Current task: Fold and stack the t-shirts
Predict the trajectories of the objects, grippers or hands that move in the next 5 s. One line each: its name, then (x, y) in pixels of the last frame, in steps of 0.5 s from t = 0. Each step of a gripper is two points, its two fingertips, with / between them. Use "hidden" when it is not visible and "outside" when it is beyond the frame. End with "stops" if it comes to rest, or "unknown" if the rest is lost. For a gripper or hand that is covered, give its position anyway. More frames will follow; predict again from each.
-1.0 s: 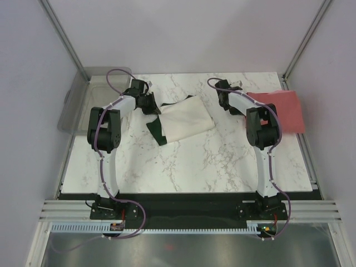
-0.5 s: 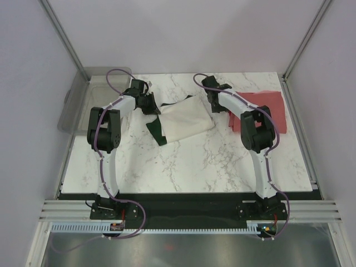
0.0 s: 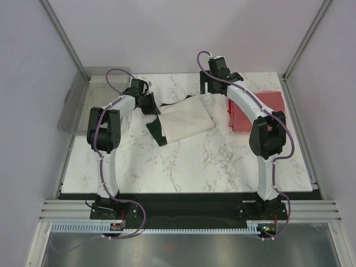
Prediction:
white and dark green t-shirt: (182, 120) (181, 119) (181, 119) (181, 119) (181, 122) (186, 122) (206, 117) (236, 117) (253, 116) (255, 111) (256, 111)
robot's left gripper: (159, 113)/(159, 113) (155, 109)/(163, 106) (152, 112)/(161, 109) (156, 110)/(160, 109) (160, 111)/(160, 111) (165, 107)/(165, 107) (176, 108)/(176, 108) (213, 111)/(213, 111) (241, 104)/(241, 104) (238, 86)/(239, 86) (214, 89)/(226, 86)
robot's right gripper: (204, 91)/(221, 90) (196, 99)/(208, 100) (194, 103)/(205, 105) (194, 102)/(200, 102) (198, 106)/(198, 106) (204, 104)/(204, 104) (225, 99)/(225, 99) (263, 97)/(263, 97) (293, 98)/(293, 98) (285, 92)/(286, 92) (277, 77)/(292, 87)

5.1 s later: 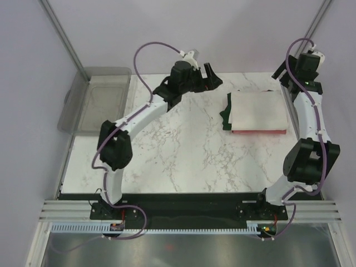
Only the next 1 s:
robot's left gripper: (206, 83)/(221, 81) (161, 122)/(176, 121) (147, 148)/(162, 151)
robot's right gripper: (277, 74)/(293, 85) (229, 115)/(245, 118) (227, 137)/(243, 139)

